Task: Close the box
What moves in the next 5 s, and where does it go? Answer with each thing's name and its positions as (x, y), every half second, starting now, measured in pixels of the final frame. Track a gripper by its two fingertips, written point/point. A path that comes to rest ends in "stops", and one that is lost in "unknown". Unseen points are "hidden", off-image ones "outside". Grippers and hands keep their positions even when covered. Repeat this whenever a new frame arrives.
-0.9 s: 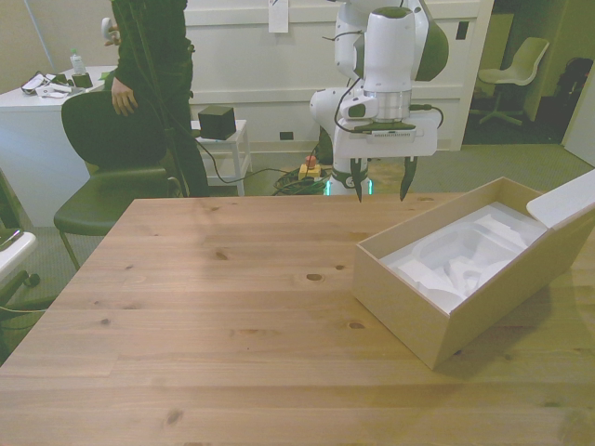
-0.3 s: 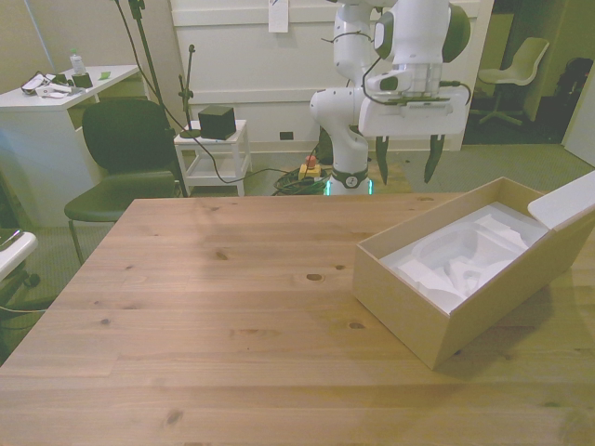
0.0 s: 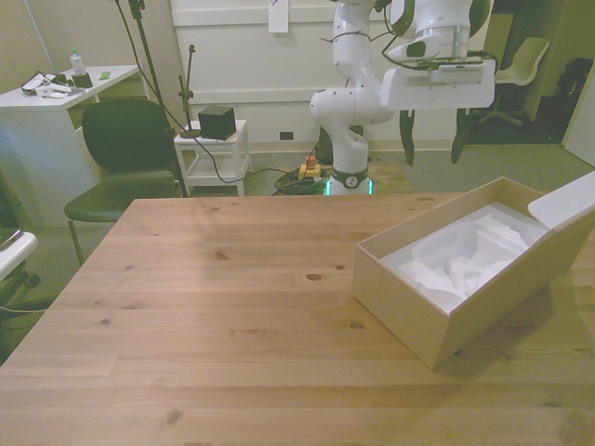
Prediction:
robot gripper: (411, 165)/(455, 164) (463, 151)/(507, 148) (509, 120)/(553, 116) (532, 107)/(575, 105) (539, 108)/(584, 108) (553, 122)/(593, 124) (584, 146)/(593, 149) outside outside outside outside

